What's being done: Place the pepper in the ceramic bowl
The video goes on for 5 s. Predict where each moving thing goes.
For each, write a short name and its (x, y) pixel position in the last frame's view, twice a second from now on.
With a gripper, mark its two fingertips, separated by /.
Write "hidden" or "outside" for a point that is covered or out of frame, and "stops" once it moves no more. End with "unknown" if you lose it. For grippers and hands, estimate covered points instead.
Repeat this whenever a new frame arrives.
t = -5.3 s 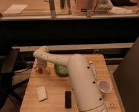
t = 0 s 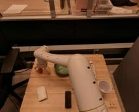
red pepper: (40, 69) (40, 69) (40, 68) (40, 68) (40, 68) (41, 67) (41, 67) (41, 67) stops
robot's right gripper: (46, 74)/(35, 70) (46, 74)/(35, 71) (46, 74)/(35, 71) (46, 73)/(36, 71) (43, 73)/(38, 71) (44, 71)/(43, 70) (47, 69)/(46, 69) (50, 68)/(47, 67) (52, 68)/(49, 66) (54, 67)/(52, 66) (57, 66)/(54, 65)

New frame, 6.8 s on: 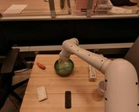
robot's right gripper: (61, 65)/(57, 63) (64, 67)/(55, 61) (65, 67)/(55, 60) (66, 67)/(55, 60) (65, 67)/(54, 60) (64, 67)/(52, 60) (63, 67)/(52, 61) (62, 68)/(51, 62) (59, 67)/(52, 63) (54, 66)/(53, 65) (58, 66)/(56, 65)

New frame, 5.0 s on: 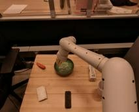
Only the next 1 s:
robot's right gripper: (58, 66)/(56, 65) (58, 66)/(56, 65) (59, 66)/(52, 63)

